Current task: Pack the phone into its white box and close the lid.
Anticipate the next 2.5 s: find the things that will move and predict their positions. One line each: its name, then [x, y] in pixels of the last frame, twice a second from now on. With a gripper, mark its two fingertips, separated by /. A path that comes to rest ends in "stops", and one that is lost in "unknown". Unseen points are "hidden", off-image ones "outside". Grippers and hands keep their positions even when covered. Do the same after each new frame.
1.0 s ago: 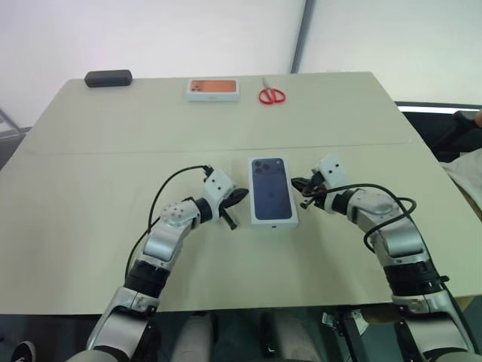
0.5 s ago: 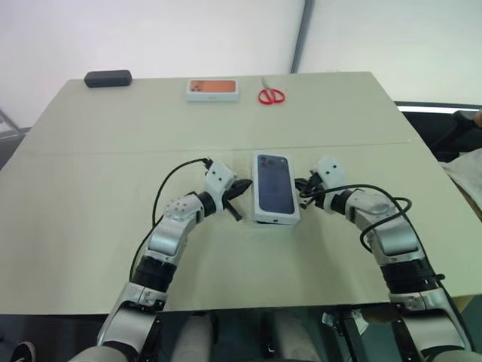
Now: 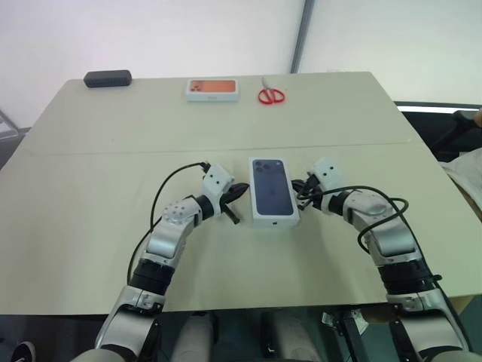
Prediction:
left gripper: [249, 186]/[247, 184] [248, 189]/[246, 187] [236, 179]/[233, 177] [252, 186]/[249, 184] [260, 188]/[256, 185] [254, 176]/[241, 167]
right gripper: [291, 183]/[292, 180] [290, 189]/[291, 186] [303, 174]/[305, 173] [288, 186]/[290, 184] [279, 192]/[283, 188] [282, 186]/[294, 173]

